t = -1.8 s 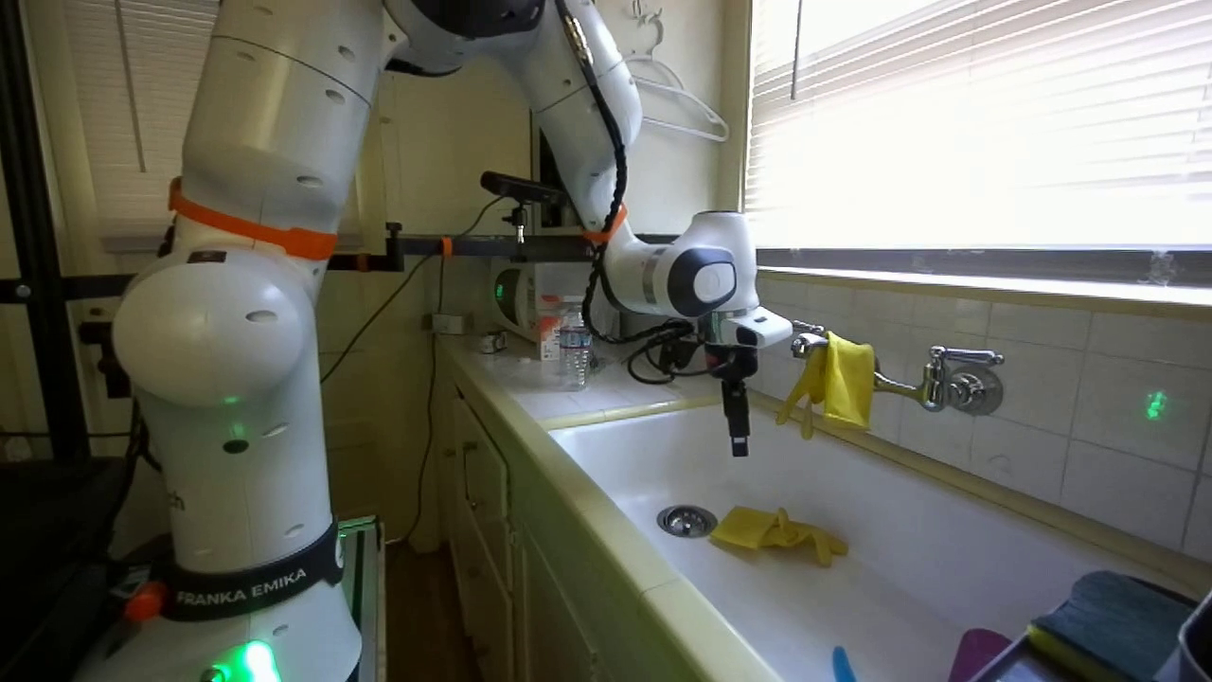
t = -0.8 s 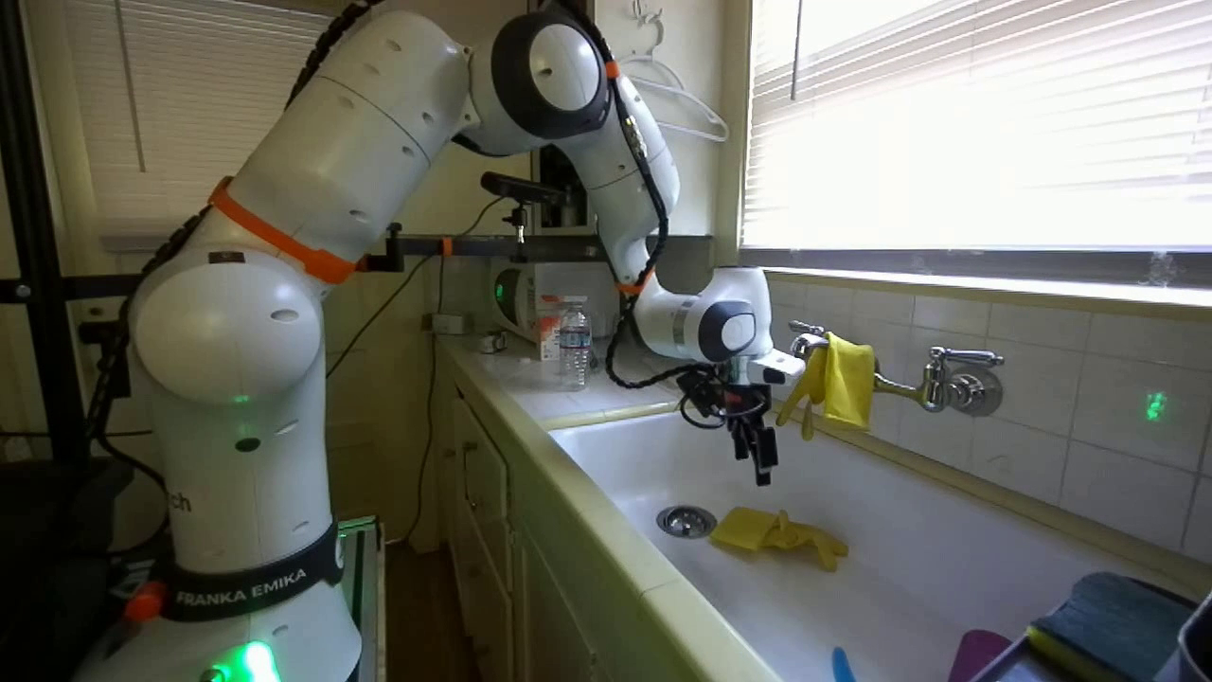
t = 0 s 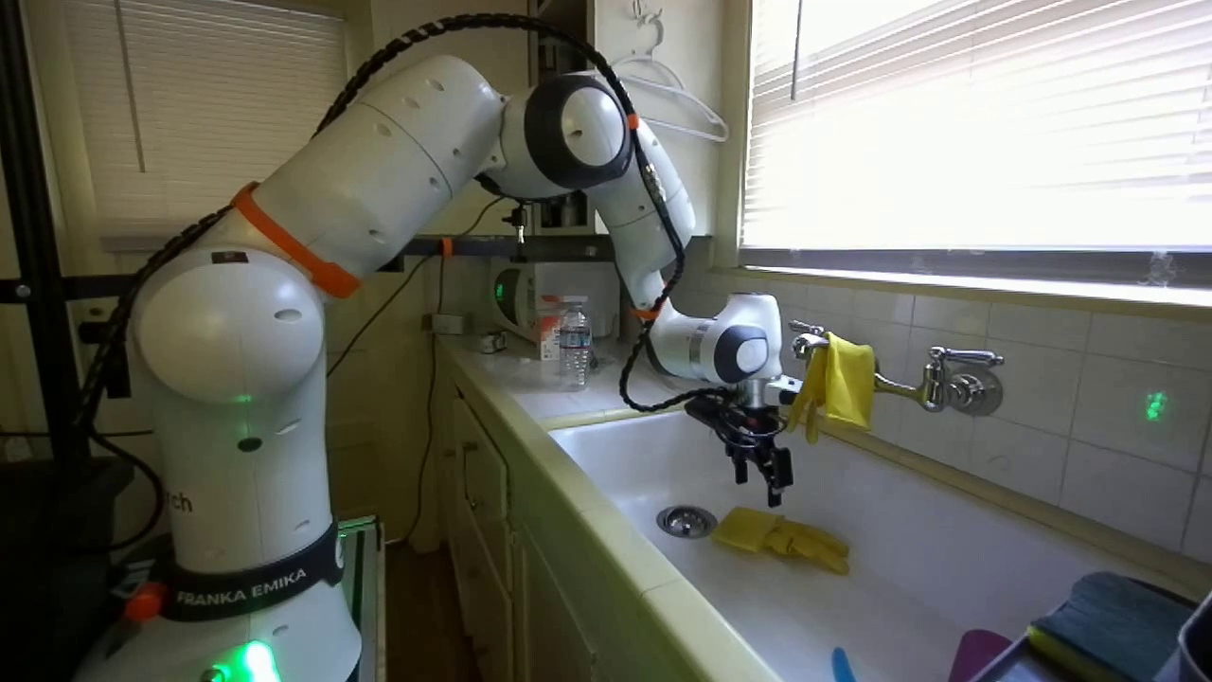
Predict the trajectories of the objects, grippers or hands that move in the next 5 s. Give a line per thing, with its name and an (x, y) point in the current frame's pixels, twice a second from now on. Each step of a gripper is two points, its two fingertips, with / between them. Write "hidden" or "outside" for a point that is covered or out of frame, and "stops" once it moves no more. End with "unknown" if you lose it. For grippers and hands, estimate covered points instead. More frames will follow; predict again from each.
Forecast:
gripper: (774, 503)/(743, 482) (781, 512)/(745, 492) (774, 523)/(738, 505) (762, 529)/(744, 519) (753, 512)/(752, 512) (777, 518)/(752, 506) (785, 529)/(745, 510) (776, 535)/(745, 519) (763, 523)/(756, 520) (751, 504)/(750, 504) (739, 482)/(738, 481)

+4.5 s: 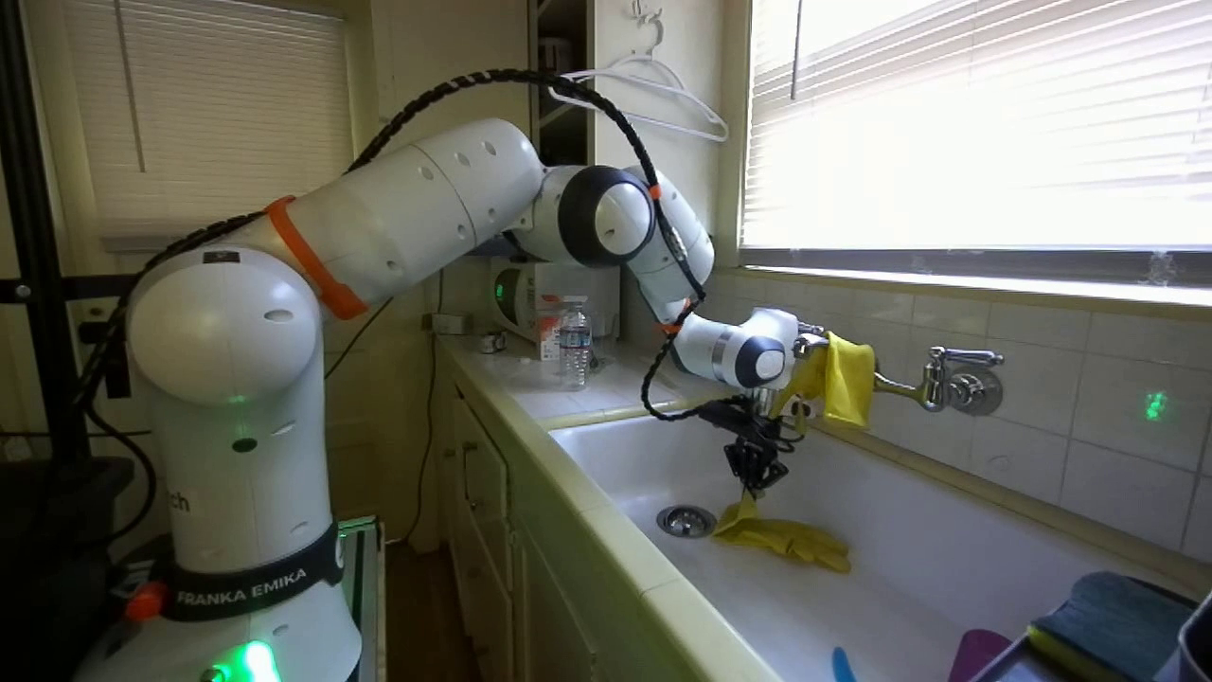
yellow rubber glove: (776, 536) (768, 533) (760, 531) (751, 527) (736, 518) (729, 494) (719, 464) (718, 425) (732, 389) (755, 361) (782, 345)
gripper: (750, 503)/(749, 502) (738, 481)/(737, 480) (712, 482)/(712, 481) (693, 473)/(692, 473) (696, 449)/(695, 448) (708, 414)/(708, 413) (718, 386)/(718, 386) (733, 361)/(732, 361) (750, 326)/(750, 326) (776, 289)/(776, 289) (813, 260)/(812, 260)

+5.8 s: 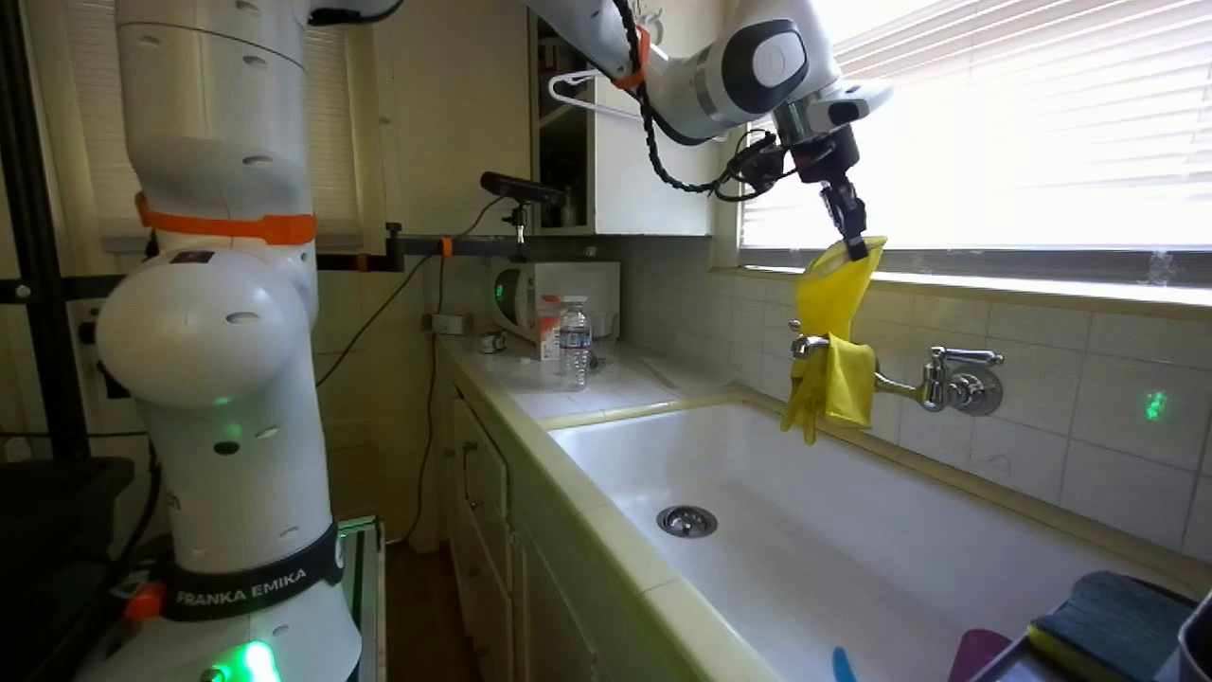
yellow rubber glove: (826, 320) (836, 324) (834, 347) (847, 352) (859, 353) (863, 360) (852, 368) (834, 385) (838, 386) stops
gripper: (861, 258)/(861, 257) (889, 260)/(889, 259) (890, 318)/(890, 318) (910, 350)/(909, 349) (931, 366)/(931, 365) (937, 385)/(937, 384) (927, 389)/(927, 381) (924, 388)/(924, 362) (907, 378)/(905, 350) (886, 353)/(878, 336) (858, 329)/(845, 321)

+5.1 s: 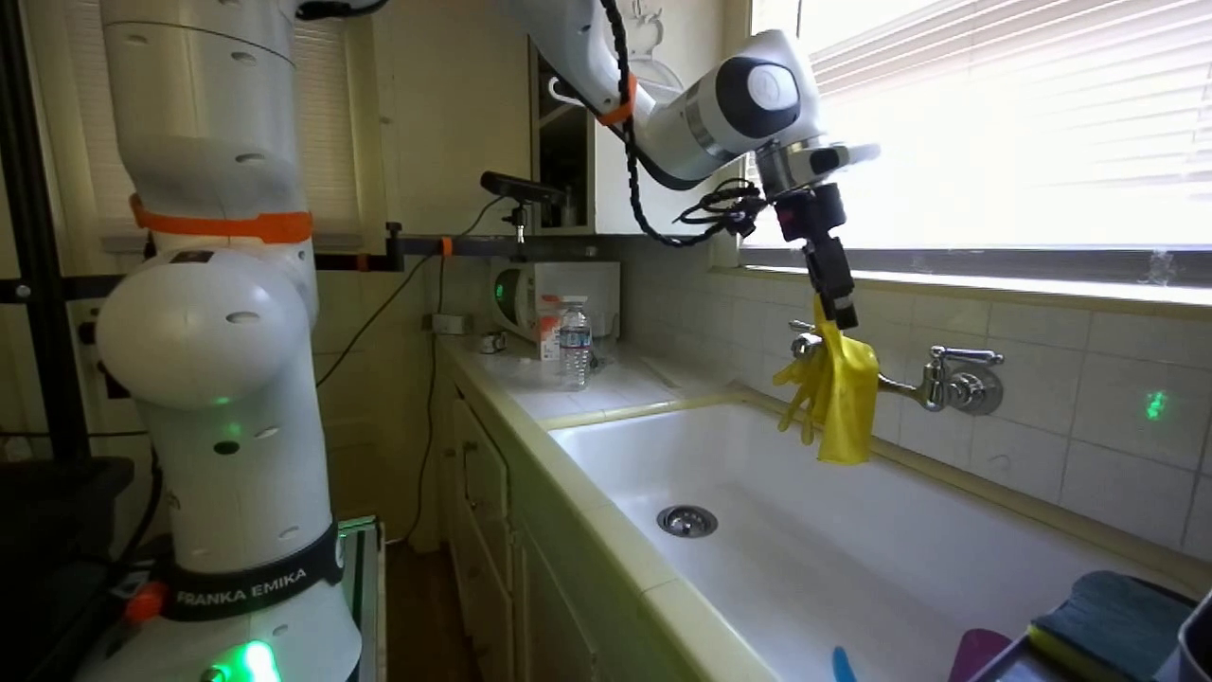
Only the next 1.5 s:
gripper: (851, 328)/(837, 320) (800, 324)/(782, 318) (773, 328)/(747, 319) (757, 330)/(731, 318)

